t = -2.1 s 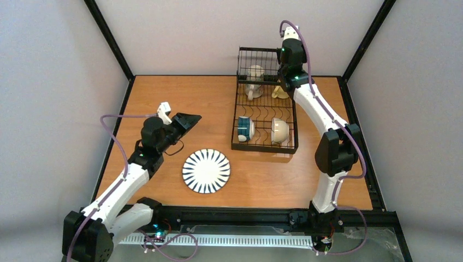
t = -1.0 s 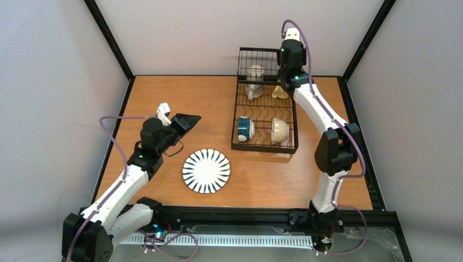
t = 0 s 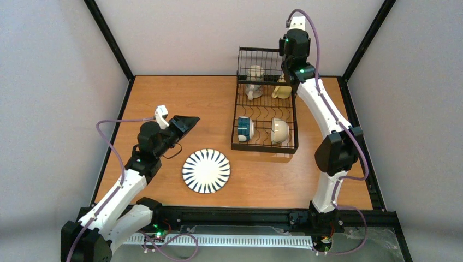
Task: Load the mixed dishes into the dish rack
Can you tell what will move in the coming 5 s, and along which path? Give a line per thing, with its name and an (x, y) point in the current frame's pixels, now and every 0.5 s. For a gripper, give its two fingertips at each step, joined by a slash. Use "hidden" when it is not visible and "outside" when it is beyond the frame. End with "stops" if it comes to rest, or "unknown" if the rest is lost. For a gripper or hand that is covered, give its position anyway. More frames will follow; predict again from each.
left gripper: (200, 117)/(199, 119) (200, 118)/(199, 120) (200, 118)/(199, 120) (200, 118)/(199, 120) (199, 118)/(199, 120) (198, 121)/(198, 123) (197, 127)/(197, 129) (196, 134)/(195, 136) (193, 144)/(191, 147) (190, 154)/(188, 158) (186, 161)/(182, 167)
right gripper: (286, 50)/(304, 51) (286, 51)/(305, 53) (286, 52)/(306, 55) (286, 54)/(307, 58) (286, 58)/(307, 62) (281, 72)/(301, 77) (268, 102)/(286, 103) (256, 131)/(272, 130) (246, 148)/(257, 148) (236, 165)/(241, 166) (226, 172)/(231, 174)

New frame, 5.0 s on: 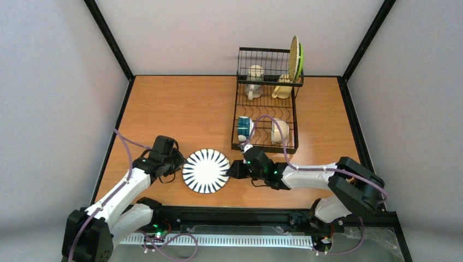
blue-striped white plate: (206, 171) (206, 171) (206, 171) (205, 170) (205, 169) (207, 168) (210, 167) (212, 167) (216, 168) (221, 149) (219, 90)
left gripper: (186, 161)/(182, 167) (185, 161)/(182, 168) (187, 165)/(183, 170) (188, 166)/(184, 172) (190, 164)/(186, 169) (193, 161)/(189, 166) (196, 161)/(192, 165) (199, 162)/(195, 166) (198, 166)/(194, 172) (200, 155)/(193, 161) (197, 159)/(190, 166)
right gripper: (226, 172)/(231, 174) (225, 171)/(229, 173) (222, 168)/(227, 171) (220, 167)/(225, 170) (220, 167)/(225, 169) (221, 168)/(226, 169) (221, 168)/(225, 169) (219, 167)/(223, 169) (224, 168)/(226, 169) (229, 149)/(231, 151) (227, 95)/(231, 95)

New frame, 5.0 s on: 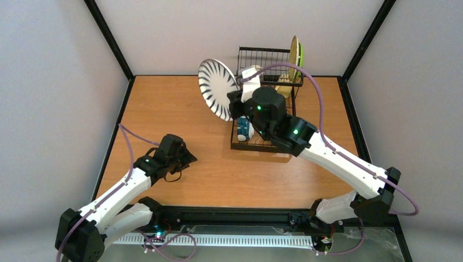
blue-striped white plate: (219, 90) (252, 56) (281, 35) (292, 41) (290, 43) (289, 44) (288, 44) (289, 42) (289, 44) (287, 45) (286, 46)
left gripper: (197, 159)/(190, 166) (199, 161)/(191, 167) (200, 162)/(192, 169) (202, 164)/(194, 169) stops
right gripper: (227, 95)/(231, 95) (254, 66)/(258, 66) (279, 46)/(282, 46) (289, 51)/(292, 51) (287, 54)/(290, 54) (287, 54)/(290, 54) (286, 56)/(289, 56) (287, 54)/(291, 54) (287, 56)/(291, 56) (286, 57)/(289, 57) (284, 58)/(287, 58)

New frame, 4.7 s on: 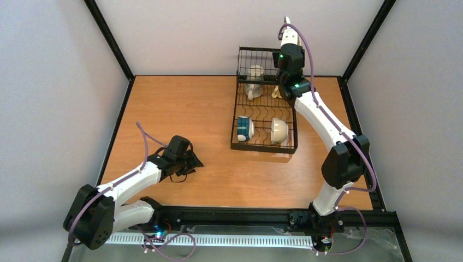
blue-striped white plate: (287, 45) (285, 47) (284, 50) (284, 52) (286, 54) stops
left gripper: (203, 166)/(195, 172) (203, 166)/(196, 172) (204, 168)/(196, 173) (204, 169)/(196, 174) (204, 168)/(196, 173) (204, 168)/(196, 173) (204, 166)/(196, 172) (203, 166)/(195, 172) (208, 153)/(200, 158) (213, 139)/(205, 144) (219, 126)/(212, 129)
right gripper: (285, 57)/(289, 57) (283, 59)/(287, 59) (281, 61)/(285, 61) (280, 62)/(284, 62) (279, 61)/(288, 62) (277, 57)/(293, 59) (278, 51)/(297, 53) (279, 49)/(301, 53) (281, 78)/(303, 83) (283, 108)/(305, 113) (286, 120)/(304, 124)

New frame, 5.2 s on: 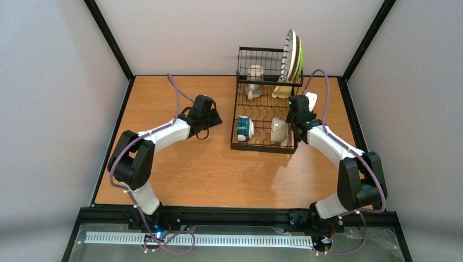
blue-striped white plate: (289, 56) (289, 56) (289, 56) (289, 56) (289, 56) (288, 55) (287, 55) (285, 55) (281, 55) (277, 55) (274, 55)
black wire dish rack: (266, 100) (266, 100) (266, 100) (266, 100) (266, 100) (266, 100) (263, 99) (261, 98) (257, 98) (253, 98) (251, 98)
teal and white bowl: (245, 129) (245, 129) (245, 129) (245, 129) (245, 129) (245, 128) (242, 127) (240, 126) (235, 125) (229, 124) (227, 124)
cream bowl: (279, 130) (279, 130) (279, 130) (279, 130) (279, 130) (279, 130) (276, 130) (273, 130) (268, 129) (263, 129) (261, 129)
tall white patterned mug: (254, 82) (254, 82) (254, 82) (254, 82) (254, 82) (254, 81) (253, 81) (252, 81) (250, 80) (247, 80) (244, 80)
yellow mug: (283, 87) (283, 87) (283, 87) (283, 87) (283, 87) (282, 87) (282, 87) (280, 87) (277, 87) (274, 87) (271, 87)
tan woven plate: (294, 59) (294, 59) (294, 59) (294, 59) (294, 59) (294, 59) (293, 59) (291, 59) (286, 59) (282, 59) (280, 59)
green plate: (299, 62) (299, 62) (299, 62) (299, 62) (299, 62) (298, 62) (297, 62) (294, 62) (290, 62) (286, 62) (283, 62)
left gripper: (221, 122)/(216, 122) (225, 114)/(220, 118) (228, 109)/(224, 115) (232, 111)/(228, 117) (235, 112)/(231, 118) (238, 113)/(234, 118) (235, 116)/(232, 119) (232, 122)/(229, 124) (227, 129)/(223, 132) (221, 134)/(218, 137) (219, 136)/(215, 139)
right gripper: (288, 120)/(302, 124) (287, 119)/(300, 122) (286, 117)/(298, 119) (286, 115)/(297, 117) (287, 114)/(296, 116) (289, 114)/(294, 116) (288, 114)/(292, 116) (285, 115)/(289, 116) (280, 115)/(285, 117) (276, 116)/(280, 117) (274, 116)/(278, 117)

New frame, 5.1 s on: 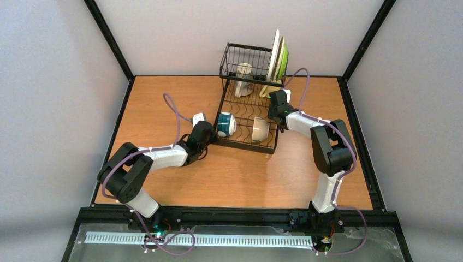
blue-striped white plate: (273, 55) (270, 56) (265, 57) (260, 59) stops
black wire dish rack: (250, 98) (248, 99) (245, 101) (241, 103) stops
teal and white bowl: (226, 124) (225, 126) (223, 129) (220, 132) (218, 135) stops
cream bowl: (260, 129) (259, 130) (257, 132) (255, 134) stops
tall white patterned mug: (244, 80) (241, 80) (237, 83) (231, 85) (229, 87) stops
yellow mug: (271, 87) (268, 88) (265, 88) (259, 90) stops
tan woven plate: (279, 59) (276, 59) (271, 60) (265, 62) stops
green plate: (283, 62) (280, 62) (276, 63) (270, 64) stops
left gripper: (218, 136)/(215, 139) (216, 139)/(213, 142) (216, 143)/(212, 145) (213, 148)/(210, 151) (212, 150)/(208, 153) (213, 151)/(208, 154) (214, 150)/(210, 154) (213, 150)/(209, 155) (207, 153)/(203, 158) (194, 130)/(197, 144) (166, 88)/(174, 105)
right gripper: (273, 116)/(278, 117) (271, 116)/(275, 118) (268, 117)/(273, 119) (265, 119)/(270, 121) (264, 121)/(268, 122) (262, 123)/(268, 124) (260, 124)/(269, 125) (258, 121)/(272, 123) (261, 121)/(276, 122) (273, 120)/(291, 122) (286, 110)/(307, 113)

